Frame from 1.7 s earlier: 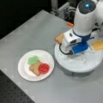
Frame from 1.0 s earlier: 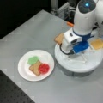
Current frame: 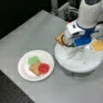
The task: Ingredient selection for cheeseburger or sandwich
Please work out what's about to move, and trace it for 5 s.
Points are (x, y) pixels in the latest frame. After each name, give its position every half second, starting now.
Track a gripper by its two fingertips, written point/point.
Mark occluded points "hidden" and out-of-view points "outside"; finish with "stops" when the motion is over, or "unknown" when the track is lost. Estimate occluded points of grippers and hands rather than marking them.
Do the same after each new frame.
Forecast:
gripper: (75, 44)/(88, 40) (72, 37)/(86, 35) (65, 33)/(79, 32) (65, 30)/(78, 31) (62, 25)/(76, 26) (57, 23)/(70, 24) (55, 24)/(66, 24) (54, 24)/(62, 23) (54, 28)/(61, 26) (56, 32)/(61, 30) (57, 34)/(62, 30)

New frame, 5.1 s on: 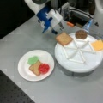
bread slice: (64, 39) (64, 39) (64, 39) (64, 39) (64, 39) (64, 39) (64, 39) (64, 38) (64, 38) (64, 38) (64, 37)
gripper: (57, 34)/(63, 30) (58, 36)/(63, 32) (59, 38)/(64, 33) (60, 37)/(64, 32) (60, 38)/(64, 32) (61, 39)/(65, 33) (60, 39)/(65, 33) (61, 38)/(64, 34) (62, 37)/(63, 36) (62, 37)/(62, 36) (62, 35)/(62, 34)

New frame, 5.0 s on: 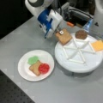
bread slice: (64, 37) (63, 34) (58, 33) (53, 39) (43, 47) (40, 49) (37, 52) (37, 55) (39, 57) (39, 58) (39, 59)
gripper: (62, 35)/(62, 34) (61, 33)/(61, 32) (56, 31)/(57, 31) (51, 38)/(51, 37) (41, 45)/(42, 45) (37, 48)/(37, 47) (35, 50)/(35, 50) (34, 53)/(35, 52) (37, 56)/(37, 56) (37, 57)/(37, 57) (37, 58)/(38, 58)

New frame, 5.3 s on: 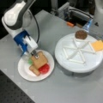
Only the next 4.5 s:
bread slice: (39, 60) (40, 61) (39, 62) (41, 67) stops
bread slice: (37, 68) (38, 68) (40, 68) stops
red tomato slice: (44, 69) (45, 68) (46, 68) (47, 68) stops
gripper: (37, 58)/(38, 58) (37, 59)/(38, 59) (37, 61)/(38, 60) (36, 62)/(39, 60) (35, 62)/(39, 60) (29, 60)/(33, 60) (24, 57)/(31, 59) (27, 52)/(35, 55) (30, 46)/(38, 51) (39, 40)/(48, 45)

